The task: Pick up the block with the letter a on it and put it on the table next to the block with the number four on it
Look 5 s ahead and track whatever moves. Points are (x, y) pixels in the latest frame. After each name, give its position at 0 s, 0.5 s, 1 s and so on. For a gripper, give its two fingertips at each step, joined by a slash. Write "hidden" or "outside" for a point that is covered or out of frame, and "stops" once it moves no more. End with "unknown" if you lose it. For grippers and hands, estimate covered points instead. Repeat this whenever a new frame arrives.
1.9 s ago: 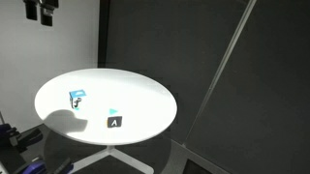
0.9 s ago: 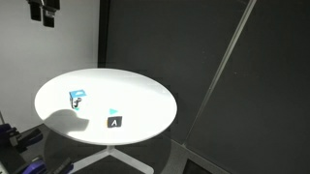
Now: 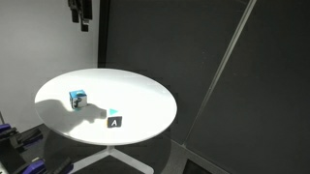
gripper: (83, 31)/(75, 23) (101, 41)/(94, 34) (112, 51)/(106, 44) (122, 62)/(117, 55) (126, 70)/(121, 63) (126, 75)/(121, 68) (126, 74)/(121, 68) (125, 75)/(121, 69) (124, 81)/(120, 75) (121, 91)/(119, 84) (117, 101)/(115, 93)

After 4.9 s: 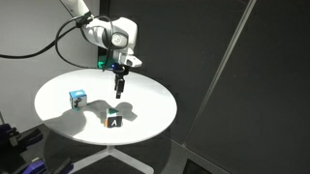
soft block with letter A: (114, 117) (114, 117) (114, 117) (114, 117) (114, 117) (114, 117) (114, 118) (114, 119) (116, 119) (116, 117) (113, 108)
gripper: (118, 99)/(116, 91) (115, 106)/(114, 98) (116, 110)/(115, 102) (116, 112)/(115, 104) (115, 115)/(114, 107) (116, 116)/(114, 108) (115, 116)/(114, 108) (117, 119)/(115, 111) (117, 119)/(116, 114) (118, 114)/(117, 112) (117, 105)/(116, 104)

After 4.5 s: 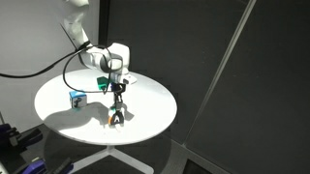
soft block with letter A: (116, 116) (112, 108) (109, 99) (104, 91) (97, 88) (94, 87) (93, 87) (90, 85) (89, 82) (88, 79) (90, 82)
gripper: (118, 114)/(117, 111) (117, 105)/(116, 103) (113, 96)/(112, 95) (106, 88)/(104, 87) (97, 85)/(95, 84) (96, 85)/(93, 84) (95, 85)/(93, 84) (92, 82)/(90, 81) (91, 78)/(87, 77) (89, 75)/(86, 75) (91, 80)/(88, 80)

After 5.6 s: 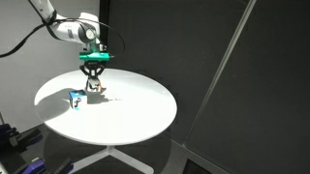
soft block with letter A: (94, 85) (95, 85) (95, 89) (94, 91) (94, 91) (93, 98) (91, 104) stops
gripper: (95, 82)/(92, 82) (97, 82)/(94, 83) (97, 86)/(94, 87) (96, 88)/(93, 89) (95, 88)/(92, 88) (99, 87)/(87, 88) (101, 86)/(86, 87) (102, 81)/(87, 81) (100, 78)/(85, 76) (96, 74)/(81, 71) (94, 70)/(79, 65)

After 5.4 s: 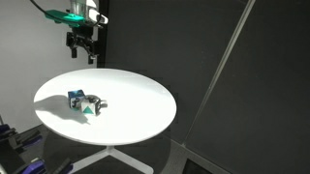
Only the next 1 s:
gripper: (91, 64)/(76, 59) (87, 56)/(71, 50) (86, 55)/(70, 50)

